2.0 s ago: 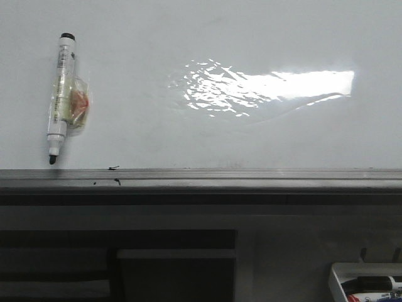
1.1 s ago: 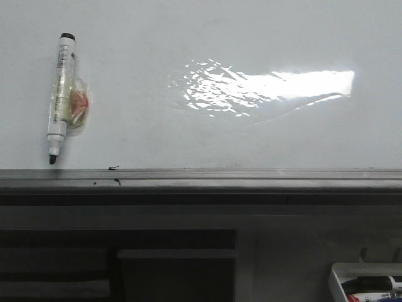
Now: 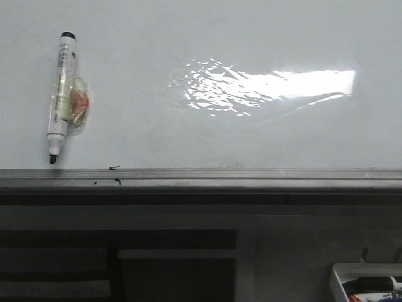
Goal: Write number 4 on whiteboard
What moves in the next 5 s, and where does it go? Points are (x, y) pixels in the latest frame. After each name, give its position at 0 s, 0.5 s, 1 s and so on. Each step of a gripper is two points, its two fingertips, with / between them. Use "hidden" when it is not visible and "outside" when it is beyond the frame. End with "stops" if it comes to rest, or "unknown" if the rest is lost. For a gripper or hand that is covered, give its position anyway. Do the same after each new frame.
white marker with taped red magnet: (65, 98) (65, 98) (65, 98) (65, 98) (78, 96) (92, 94) (152, 76) (173, 97) (177, 78) (181, 10) (186, 33)
left gripper: outside outside outside (34, 63)/(6, 53) (63, 99)/(40, 91) (93, 136)/(74, 128) (141, 128)/(125, 105) (154, 146)/(137, 116) (142, 121)/(125, 93) (88, 17)/(61, 3) (78, 13)/(51, 2)
right gripper: outside outside outside outside outside outside (288, 46)/(329, 52) (153, 63)/(210, 62) (160, 60)/(202, 60) outside (180, 18)/(205, 21)

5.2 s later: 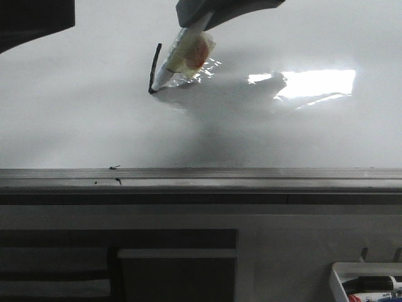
white marker with taped red magnet: (188, 43) (254, 30) (217, 32) (183, 71) (137, 66) (115, 77) (93, 88) stops
left gripper: (74, 11)/(47, 1) (74, 11)/(47, 1) (83, 28)/(52, 7) (115, 80)/(84, 43) (136, 121)/(114, 84) (117, 122)/(98, 81) (98, 124)/(81, 77) (99, 124)/(87, 70) (101, 111)/(71, 52) outside outside
right gripper: (180, 18)/(205, 21) (246, 4)/(269, 6) outside (168, 38)/(199, 40) (124, 20)/(161, 25) outside outside outside outside outside outside

